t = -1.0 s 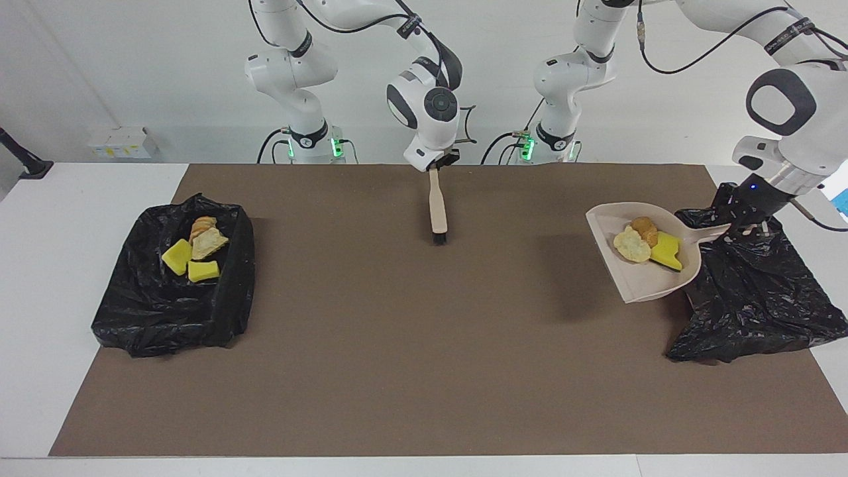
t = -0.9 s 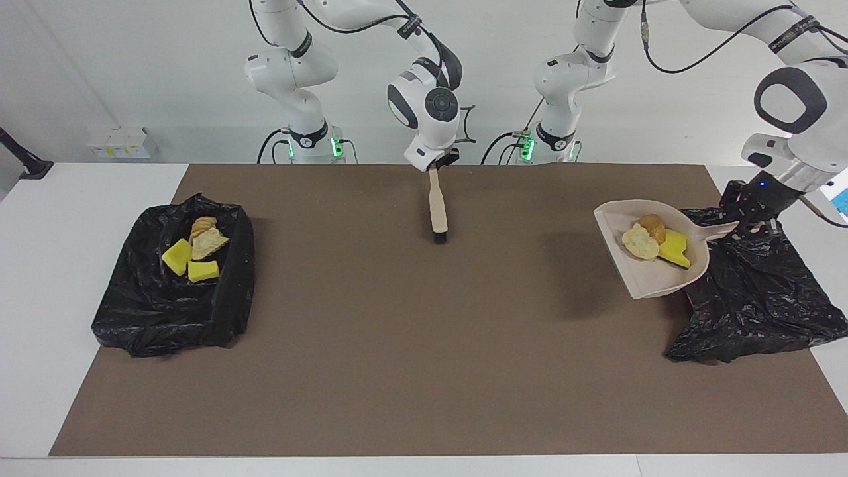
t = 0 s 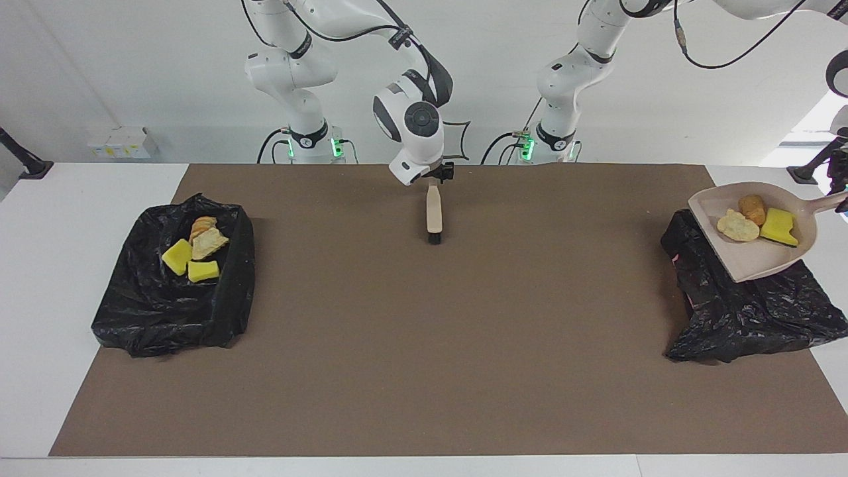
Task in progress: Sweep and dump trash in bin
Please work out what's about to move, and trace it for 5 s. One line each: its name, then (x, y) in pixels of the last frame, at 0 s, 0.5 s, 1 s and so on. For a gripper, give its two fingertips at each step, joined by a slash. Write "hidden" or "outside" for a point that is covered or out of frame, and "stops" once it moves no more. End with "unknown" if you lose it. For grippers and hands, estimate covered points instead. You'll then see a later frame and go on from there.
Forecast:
beige dustpan: (758, 229) (797, 234) (815, 236) (822, 232) (818, 225) (815, 220) (788, 228) (755, 239) (710, 256) (660, 269) (595, 265)
small brown bread roll: (751, 209) (774, 216) (721, 243) (707, 248) (706, 248) (706, 248) (706, 248) hidden hidden (706, 248) (706, 248)
pale golden pastry piece: (738, 227) (766, 238) (737, 273) (731, 278) (731, 278) (731, 278) (731, 278) (731, 278) hidden (731, 278) (731, 278)
yellow sponge piece: (779, 227) (817, 230) (805, 245) (777, 264) (770, 265) (771, 257) (771, 257) hidden (771, 257) stops
robot's left gripper: (835, 197)/(844, 207) outside outside outside outside outside (842, 161)/outside (806, 167)/(822, 174) (739, 190)/(756, 195) (673, 205)/(689, 208) (597, 206)/(612, 208)
robot's right gripper: (414, 181)/(440, 182) (381, 194)/(414, 200) (330, 189)/(367, 193) (304, 183)/(346, 187) (248, 176)/(291, 186) (230, 162)/(273, 173) (217, 149)/(261, 160) (204, 151)/(249, 158) stops

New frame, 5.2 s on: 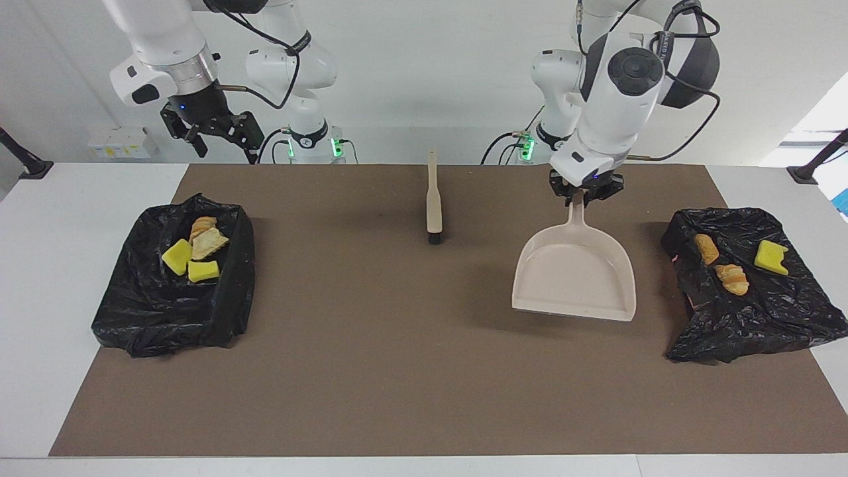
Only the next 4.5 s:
beige dustpan: (575, 264) (509, 261) (456, 297) (443, 306) stops
robot's left gripper: (571, 204)/(586, 205) (501, 204)/(515, 205) (444, 243)/(456, 243) (430, 256)/(442, 256) (427, 260)/(459, 259) (487, 266)/(526, 261) (576, 255)/(619, 253) (647, 221)/(692, 221) (666, 201)/(711, 201) (665, 189)/(711, 189)

